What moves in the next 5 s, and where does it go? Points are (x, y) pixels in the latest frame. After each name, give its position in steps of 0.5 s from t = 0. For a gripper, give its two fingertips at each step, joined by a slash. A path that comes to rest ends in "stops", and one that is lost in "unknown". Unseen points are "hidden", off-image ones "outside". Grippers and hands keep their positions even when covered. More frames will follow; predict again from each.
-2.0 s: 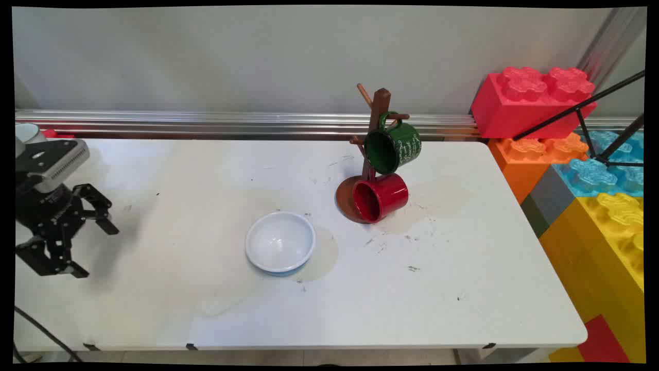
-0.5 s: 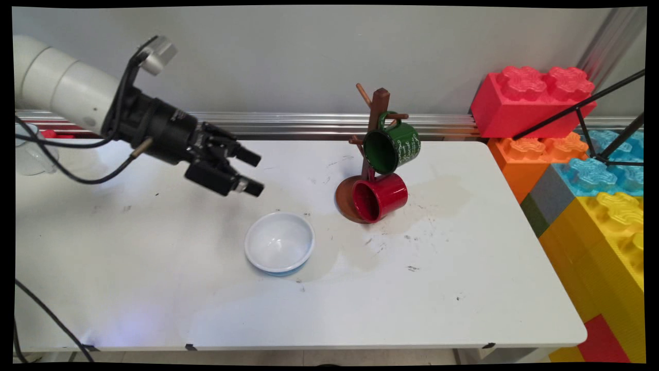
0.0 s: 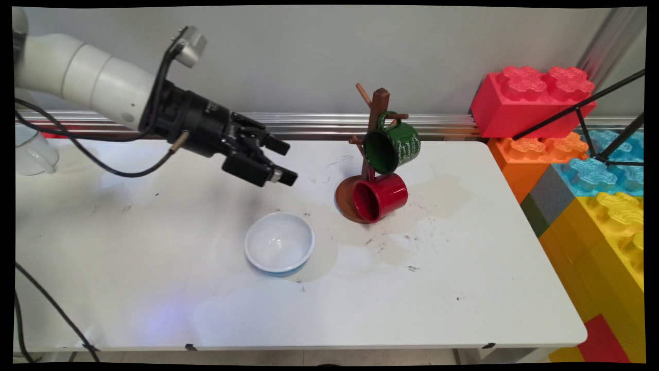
black two-finger robot gripper: (295, 180)/(287, 149) (337, 174)/(323, 144) (374, 172)/(353, 144) (395, 176)/(371, 147) (409, 177)/(383, 148) (416, 174)/(389, 146) (422, 168)/(393, 143) (427, 162)/(396, 140) (428, 158)/(396, 139) (425, 155)/(397, 139) (411, 151)/(397, 143)

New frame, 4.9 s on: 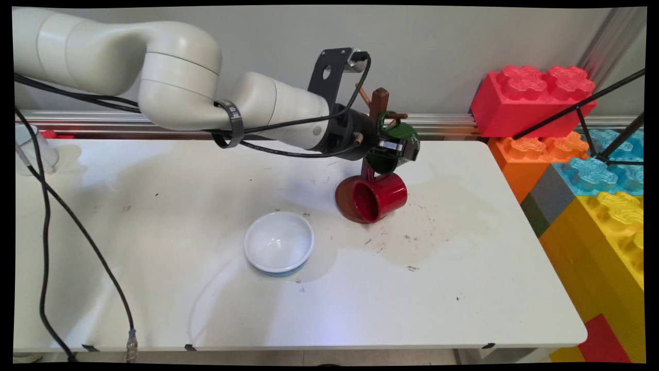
green mug with white lettering: (392, 145) (394, 141) (399, 142) (407, 141) (421, 144) (426, 152) (413, 166) (391, 179) (352, 182) (322, 169) (291, 155)
black two-finger robot gripper: (415, 151)/(397, 142) (400, 151)/(396, 146) (405, 150)/(401, 146) (414, 148)/(410, 143) (427, 150)/(422, 145) (429, 156)/(424, 152) (414, 167)/(410, 163) (392, 179)/(389, 173) (352, 184)/(351, 178) (318, 174)/(319, 168) (284, 163)/(286, 158)

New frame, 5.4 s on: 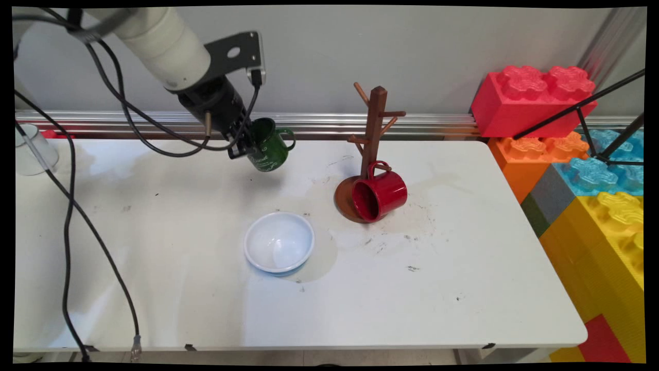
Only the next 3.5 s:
green mug with white lettering: (267, 144) (270, 153) (275, 165) (278, 171) (280, 177) (281, 179) (282, 181) (284, 184)
black two-finger robot gripper: (257, 155)/(261, 150) (259, 164)/(262, 160) (264, 176)/(267, 171) (267, 183)/(270, 178) (271, 191)/(273, 185) (272, 193)/(274, 188) (274, 195)/(277, 185) (277, 200)/(281, 181)

